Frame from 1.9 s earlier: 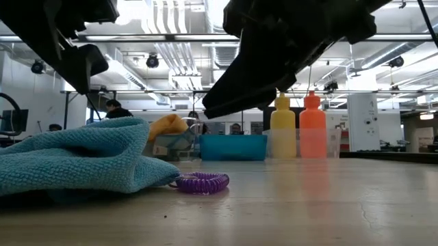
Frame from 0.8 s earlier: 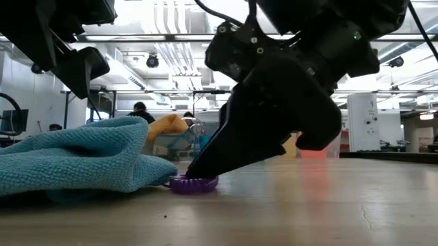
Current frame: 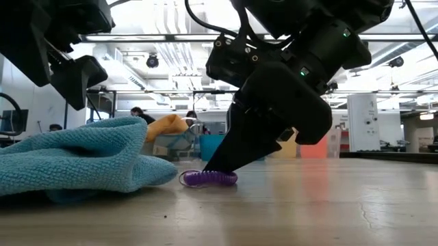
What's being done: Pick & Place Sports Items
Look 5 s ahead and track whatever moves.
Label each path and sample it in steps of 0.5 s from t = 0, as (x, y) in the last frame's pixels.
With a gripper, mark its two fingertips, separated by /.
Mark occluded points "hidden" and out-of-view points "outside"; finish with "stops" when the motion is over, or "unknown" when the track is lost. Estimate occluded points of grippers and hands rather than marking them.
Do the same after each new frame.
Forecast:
purple coil wristband: (209, 178) (231, 131) (244, 107) (241, 127) (233, 146) hidden hidden hidden hidden hidden hidden
robot's left gripper: (80, 109)/(42, 86) (87, 105)/(40, 87) (90, 117)/(43, 108) (105, 107)/(75, 102) (83, 110)/(64, 106) (69, 96)/(64, 95) (43, 119)/(44, 120) (56, 130)/(58, 134) (34, 142)/(35, 145) (30, 153)/(35, 156) (32, 156)/(41, 161)
robot's right gripper: (213, 204)/(213, 203) (234, 124)/(234, 124) (251, 99)/(251, 99) (236, 109)/(238, 108) (227, 106)/(238, 105) (209, 96)/(220, 96) (195, 77)/(205, 81) (196, 76)/(204, 81) (200, 84)/(207, 87) (200, 84)/(206, 87) (199, 81)/(204, 86)

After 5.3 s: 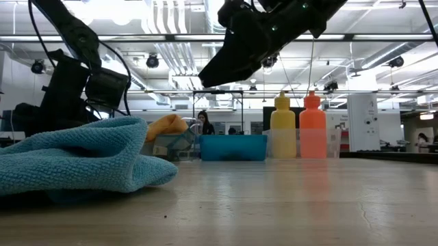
yellow coil wristband: hidden hidden hidden hidden hidden hidden (158, 53) (167, 33) (170, 30) (171, 33) (174, 40)
robot's left gripper: (29, 161)/(37, 166) (32, 164)/(41, 168) (55, 165)/(63, 165) (62, 165)/(70, 165) (68, 165)/(68, 165) (114, 126)/(114, 126) (152, 32)/(151, 32) (156, 22)/(156, 22) (160, 18)/(160, 18) (161, 21)/(161, 21) (163, 24)/(161, 21)
robot's right gripper: (199, 79)/(203, 86) (199, 78)/(202, 86) (199, 78)/(202, 86) (199, 78)/(202, 86) (199, 78)/(202, 86) (197, 67)/(197, 80) (180, 33)/(182, 48) (175, 24)/(180, 39) (178, 32)/(179, 35) (180, 39)/(180, 39) (179, 37)/(179, 37)

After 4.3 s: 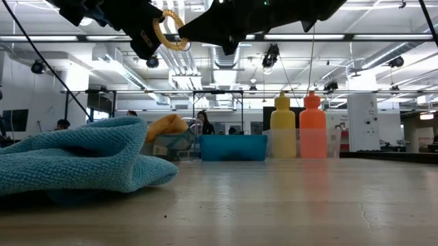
yellow coil wristband: (170, 30) (173, 37) (176, 44) (187, 58) (231, 102) (239, 119) (238, 129) hidden hidden hidden hidden
robot's left gripper: (160, 18)/(160, 18) (162, 22)/(162, 22) (171, 37)/(167, 27) (177, 49)/(169, 28) (170, 58)/(168, 45) (155, 61)/(153, 56) (151, 69)/(148, 67) (151, 70)/(147, 68) (145, 76)/(142, 73) (97, 96)/(98, 93) (59, 117)/(61, 121)
robot's right gripper: (178, 35)/(179, 35) (180, 39)/(180, 39) (180, 38)/(180, 38) (190, 62)/(190, 62) (239, 99)/(239, 99) (245, 124)/(246, 124) (240, 126)/(240, 126) (239, 127)/(240, 127) (230, 120)/(237, 119) (220, 102)/(225, 101) (214, 97)/(218, 97)

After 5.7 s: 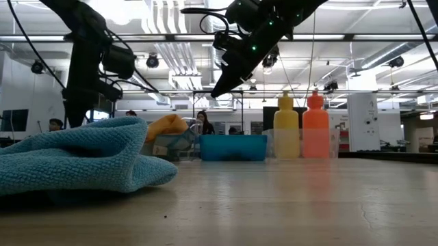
robot's left gripper: (75, 129)/(75, 133) (69, 138)/(73, 141) (66, 144)/(70, 148) (65, 147)/(69, 151) (67, 147)/(71, 151) (87, 123)/(95, 126) (80, 121)/(78, 124) (74, 121)/(49, 122) (81, 130)/(57, 134) (79, 143)/(60, 149) (74, 150)/(59, 156)

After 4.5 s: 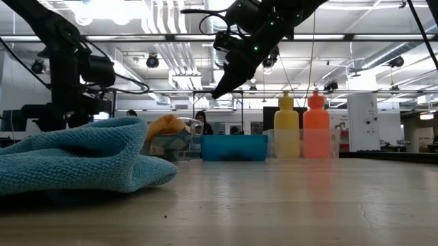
robot's left gripper: (78, 144)/(59, 149) (73, 151)/(59, 157) (76, 151)/(67, 156) (74, 153)/(65, 157) (66, 156)/(49, 162) (67, 157)/(47, 163) (69, 156)/(47, 162) (76, 157)/(53, 162) (65, 161)/(43, 161) (65, 161)/(50, 162) (58, 162)/(56, 162)
robot's right gripper: (213, 97)/(215, 97) (213, 97)/(215, 97) (214, 98)/(216, 98) (215, 100)/(216, 99) (217, 102)/(218, 101) (218, 104)/(219, 103) (221, 108)/(221, 107) stops

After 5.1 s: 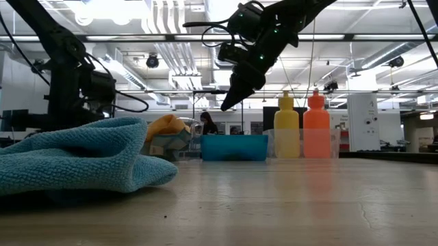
black coil wristband: hidden hidden (170, 36) (172, 25) (173, 29) (173, 32) (173, 35) (173, 38) (173, 38) (173, 39) (175, 43)
robot's left gripper: (59, 161)/(57, 161) (75, 116)/(74, 115) (165, 40)/(163, 40) (166, 30)/(165, 30) (168, 32)/(166, 32) (170, 34)/(169, 34) (171, 37)/(170, 36) (171, 39)/(169, 39) (171, 39)/(169, 38) (170, 39)/(169, 39) (173, 41)/(170, 40)
robot's right gripper: (222, 110)/(222, 108) (220, 105)/(218, 107) (205, 80)/(198, 85) (194, 51)/(188, 53) (181, 32)/(176, 34) (177, 30)/(177, 30) (178, 31)/(178, 31) (178, 33)/(177, 33) (174, 31)/(171, 31) (170, 38)/(169, 38) (172, 41)/(171, 41)

